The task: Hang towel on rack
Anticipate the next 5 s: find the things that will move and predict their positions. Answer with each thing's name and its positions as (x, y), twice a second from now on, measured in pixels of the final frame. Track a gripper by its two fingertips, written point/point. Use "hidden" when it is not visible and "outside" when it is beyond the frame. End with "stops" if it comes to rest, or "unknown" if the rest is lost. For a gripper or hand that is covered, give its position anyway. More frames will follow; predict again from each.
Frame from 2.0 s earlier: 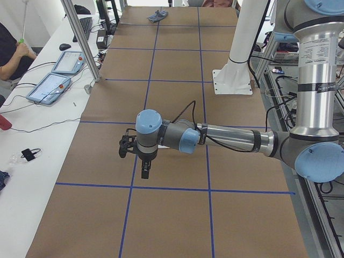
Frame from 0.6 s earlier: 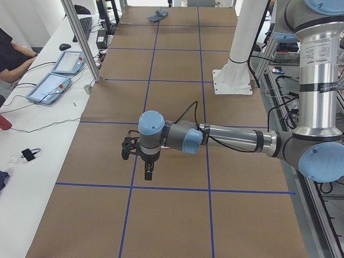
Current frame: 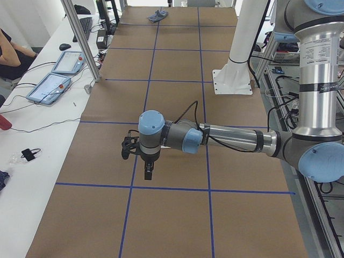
grey and blue towel: (158, 16) (158, 16) (158, 16) (158, 16) (158, 16) (158, 16) (158, 16) (158, 16) (158, 16) (153, 17) (144, 18)
robot's left gripper: (148, 177)/(151, 158) (147, 173)/(150, 155) (144, 168)/(147, 150) (135, 156)/(137, 139) (132, 138)/(133, 122) (127, 120)/(128, 106) (127, 115)/(128, 101) (128, 114)/(128, 99) (128, 114)/(128, 99) (130, 105)/(130, 91) (135, 89)/(134, 75)
robot's right gripper: (171, 9)/(172, 5) (171, 9)/(172, 5) (169, 8)/(169, 4) (166, 10)/(166, 5) (162, 11)/(162, 6) (158, 11)/(159, 5) (158, 13)/(160, 7) (159, 14)/(162, 9) (159, 15)/(160, 12) (155, 14)/(155, 14) (143, 7)/(143, 7)

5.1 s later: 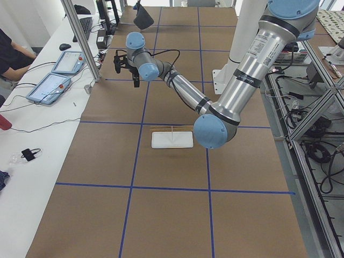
grey and blue towel: (143, 18) (139, 17) (147, 27) (157, 38) (165, 47) (168, 49) (168, 49) (168, 48) (168, 49) (168, 49) (166, 53)
robot's left gripper: (136, 87)/(135, 74) (142, 76)/(139, 63) (148, 63)/(144, 50) (152, 54)/(148, 41) (154, 48)/(149, 35) (156, 48)/(152, 36) (157, 46)/(153, 36) (158, 43)/(155, 37) (159, 43)/(157, 38) (160, 41)/(160, 41) (157, 39)/(157, 39)
robot's right gripper: (141, 6)/(141, 6) (136, 4)/(136, 5) (147, 18)/(147, 18) (157, 34)/(157, 34) (163, 35)/(163, 35) (164, 35)/(164, 35) (165, 36)/(165, 36) (165, 36)/(165, 36) (165, 35)/(165, 35) (165, 35)/(165, 35) (168, 33)/(167, 32)

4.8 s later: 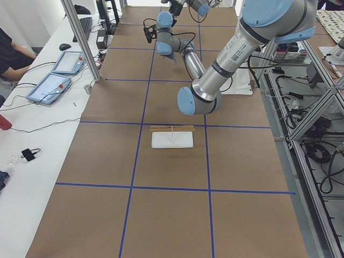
grey and blue towel: (169, 48) (164, 58) (158, 68) (156, 93) hidden hidden hidden hidden (169, 133) stops
robot's left gripper: (159, 40)/(159, 40) (153, 41)/(153, 41) (150, 51)/(149, 51) (148, 71)/(148, 70) (156, 100)/(156, 99) (162, 123)/(162, 122) (167, 140)/(167, 139) (166, 155)/(163, 148) (159, 180)/(157, 163) (150, 192)/(152, 173) (147, 183)/(151, 165)
robot's right gripper: (167, 34)/(166, 34) (169, 25)/(166, 23) (171, 13)/(169, 8) (167, 6)/outside (168, 6)/outside (168, 6)/(168, 0) (167, 7)/(167, 1) (166, 7)/(167, 1) (167, 7)/(167, 1) (167, 10)/(168, 5) (168, 10)/(169, 5)

